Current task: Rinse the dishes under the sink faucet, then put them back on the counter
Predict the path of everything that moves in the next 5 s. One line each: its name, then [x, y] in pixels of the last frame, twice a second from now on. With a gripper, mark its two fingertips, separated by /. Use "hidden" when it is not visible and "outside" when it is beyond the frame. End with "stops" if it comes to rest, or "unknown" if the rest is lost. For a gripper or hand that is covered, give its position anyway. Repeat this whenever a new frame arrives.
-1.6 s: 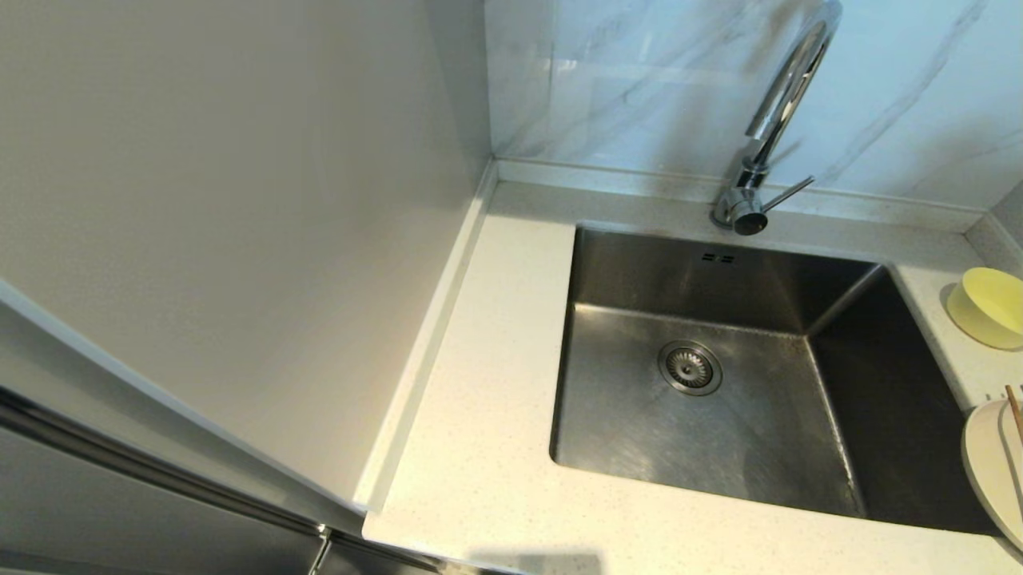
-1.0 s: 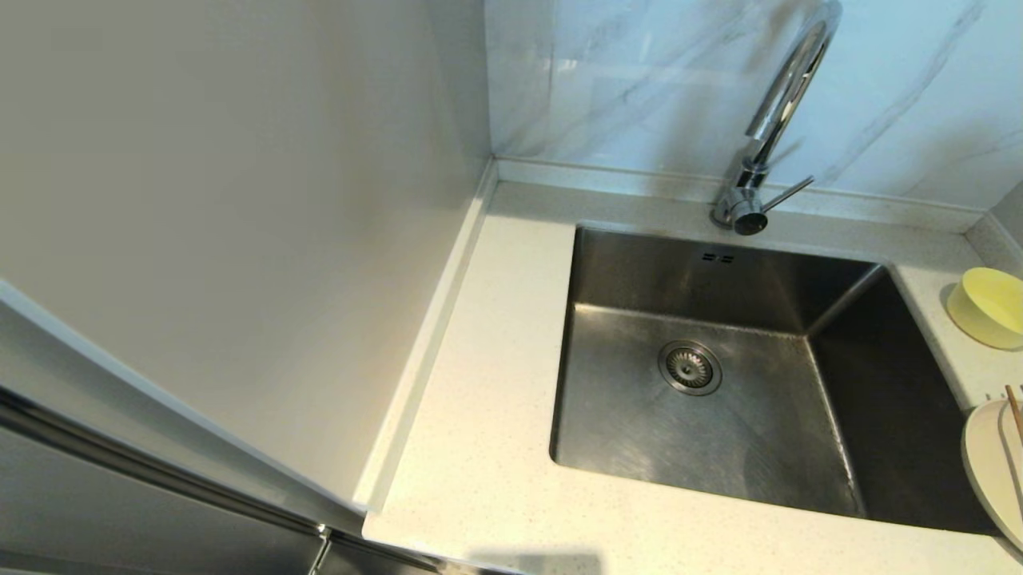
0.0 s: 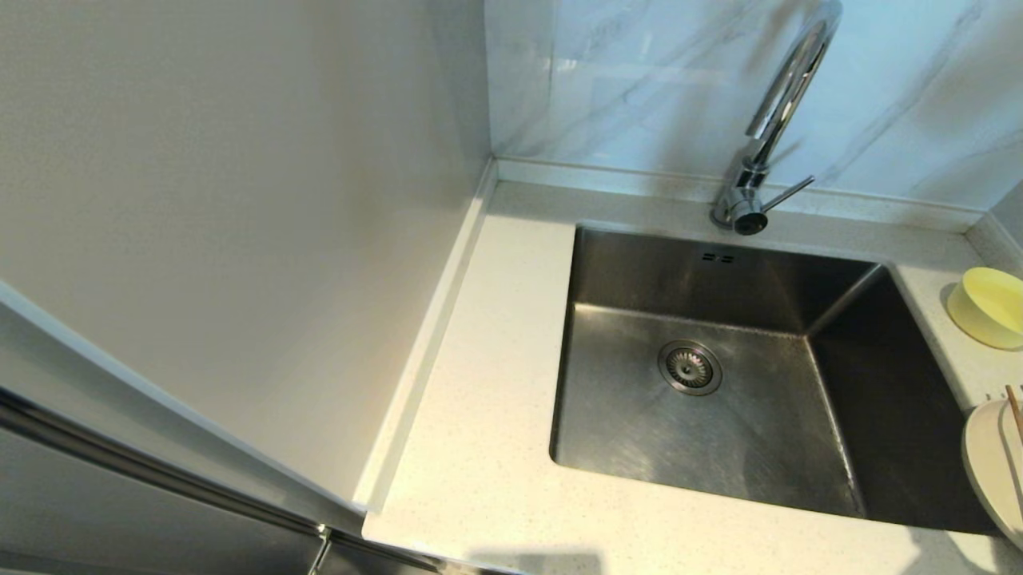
robot's right gripper: outside [1015, 287]/[1016, 289] [952, 167]/[954, 168] [883, 149]/[885, 149] [835, 151]/[837, 151] [824, 164]/[826, 165] [824, 179]/[826, 179] [825, 194]/[827, 195] [826, 167]/[828, 167] [813, 179]/[815, 180] [816, 199]/[818, 199]

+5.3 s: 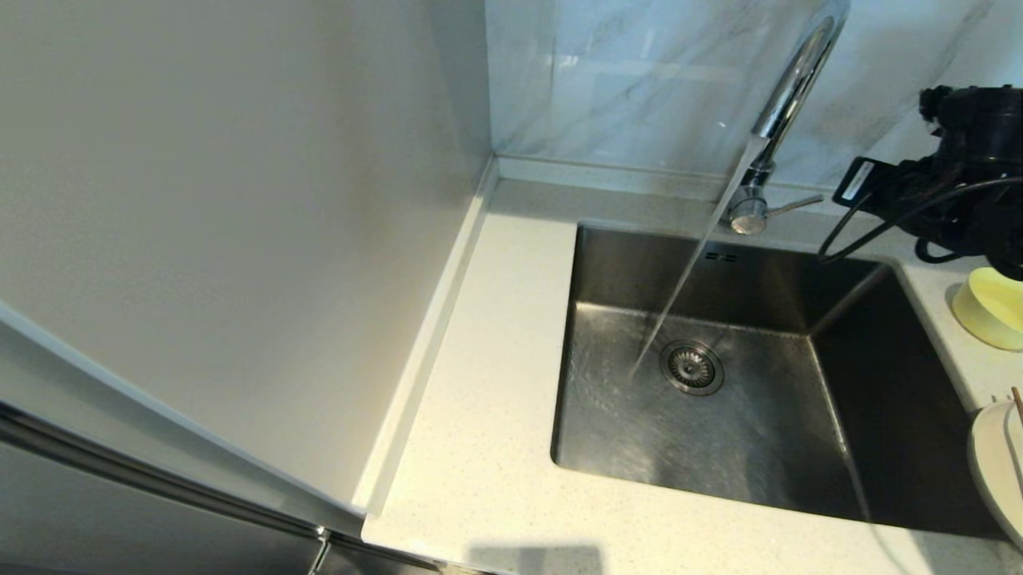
robot's right gripper: [860, 190]/[861, 191] outside outside [986, 272]/[989, 272] [972, 270]/[975, 270] [955, 275]/[995, 275] [944, 273]/outside [923, 276]/[1007, 292] [941, 275]/outside [937, 283]/outside [968, 294]/[1005, 302]

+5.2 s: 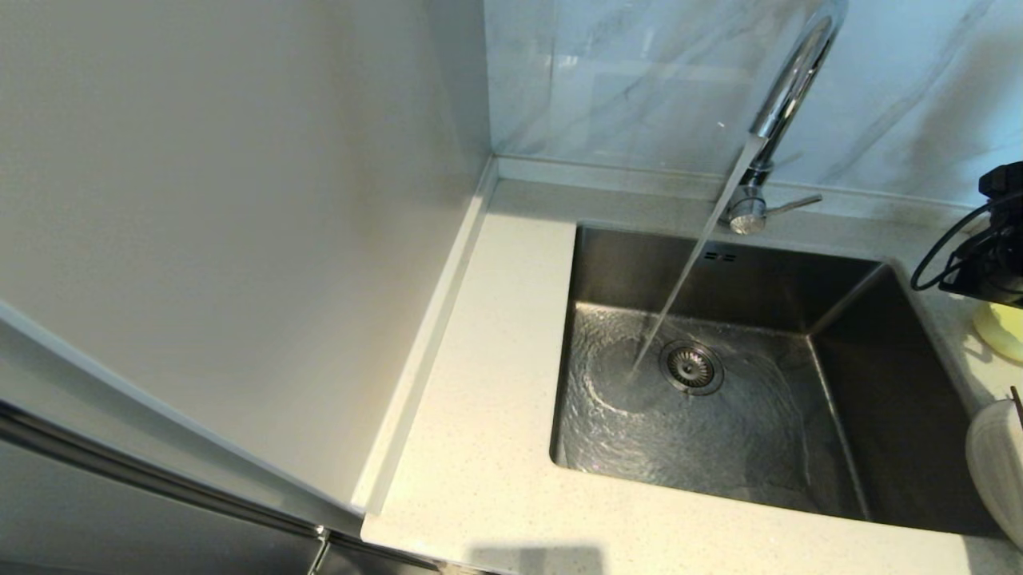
yellow bowl: [1010, 319] [941, 323] [871, 327] [772, 291] [729, 265] [713, 255] [714, 278] [762, 293] [850, 254] [921, 179] [927, 197]
robot's right gripper: [982, 302]/[984, 302] [937, 294]/[939, 294] [838, 301]/[840, 302] [750, 264]/[750, 264] [706, 233]/[707, 233] [689, 229]/[690, 229] [684, 238]/[685, 239] [755, 290]/[756, 290] [868, 199]/[868, 201] [921, 183]/[919, 185] [1018, 81]/[1015, 84]

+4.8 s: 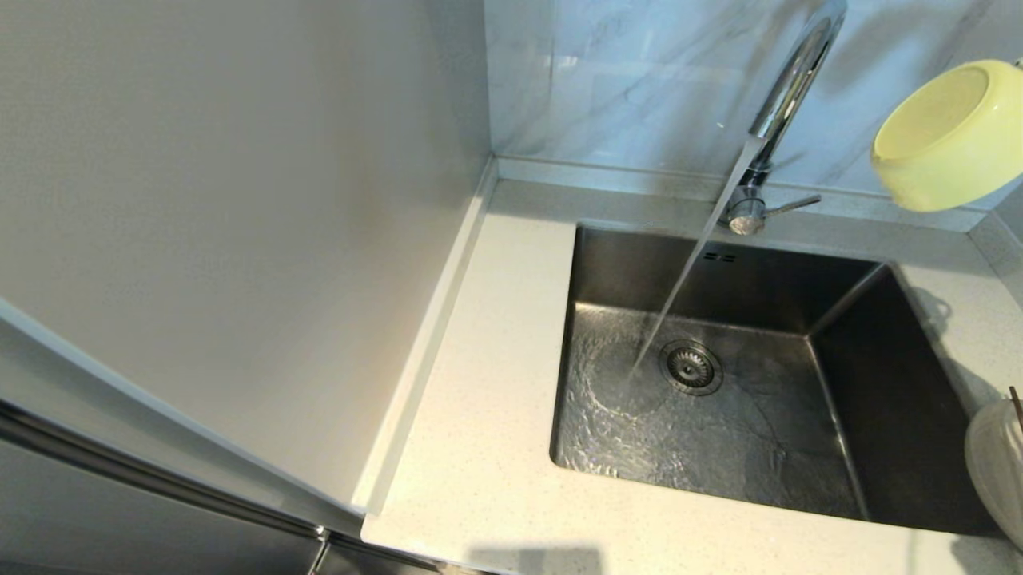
yellow bowl: [953, 136] [899, 265] [1010, 77] [1017, 256] [1006, 225] [1010, 237] [1009, 268] [1000, 291] [994, 303] stops
robot's right gripper: [1011, 73]/[1009, 76] [914, 232]/[913, 234] outside [1019, 230]/[1020, 232] [980, 206]/[982, 206] [968, 238]/[970, 237] [974, 277]/[976, 277] [961, 294]/[963, 294] [939, 298]/[977, 293] [990, 232]/outside [941, 247]/[998, 256]

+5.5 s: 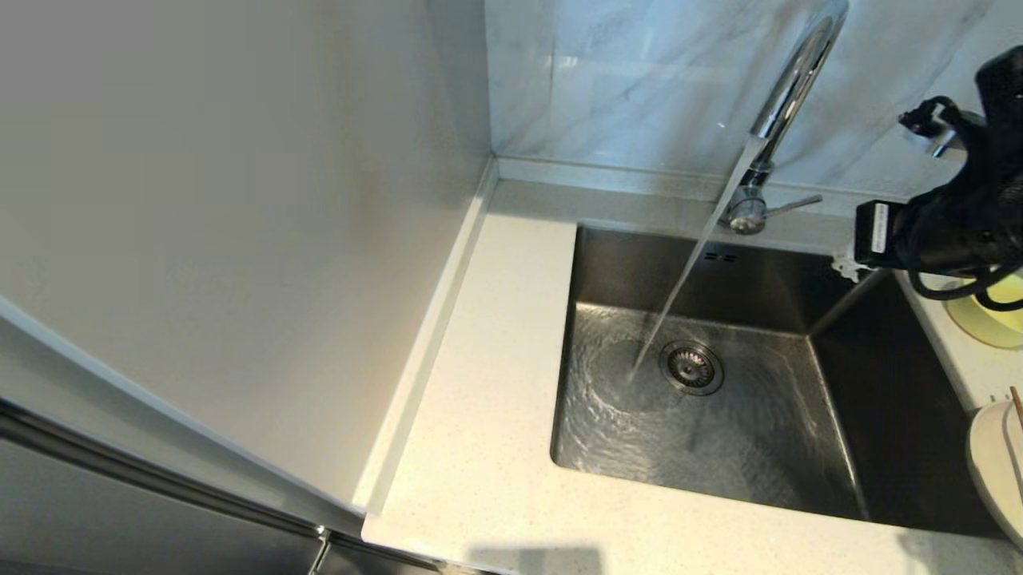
robot's right gripper: [842, 263]/[845, 263] [803, 256]/[805, 256] [790, 232]/[792, 233] [803, 234]/[805, 234] [800, 230]/[802, 230] [826, 241]/[828, 242] [1011, 341]/[1014, 341] outside outside outside outside

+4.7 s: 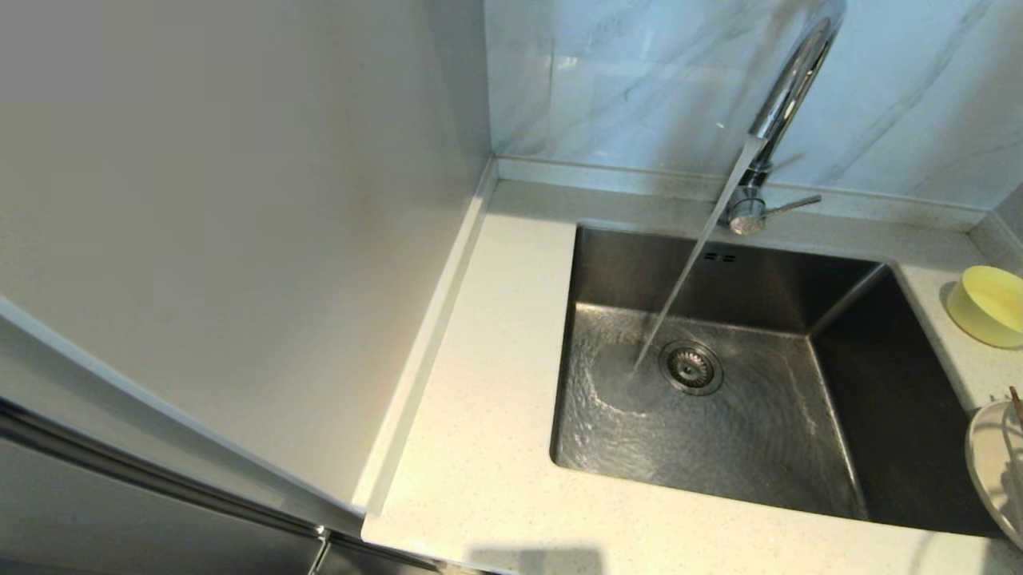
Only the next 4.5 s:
pair of wooden chopsticks: [1018, 418] [1018, 418] [1018, 418] [1018, 418] hidden hidden hidden [964, 392] [835, 356] [786, 331]
robot's right gripper: outside outside [1020, 494]/outside [1010, 500]/outside outside outside outside [960, 433]/[969, 430] [806, 356]/[814, 352] [773, 344]/[781, 342]

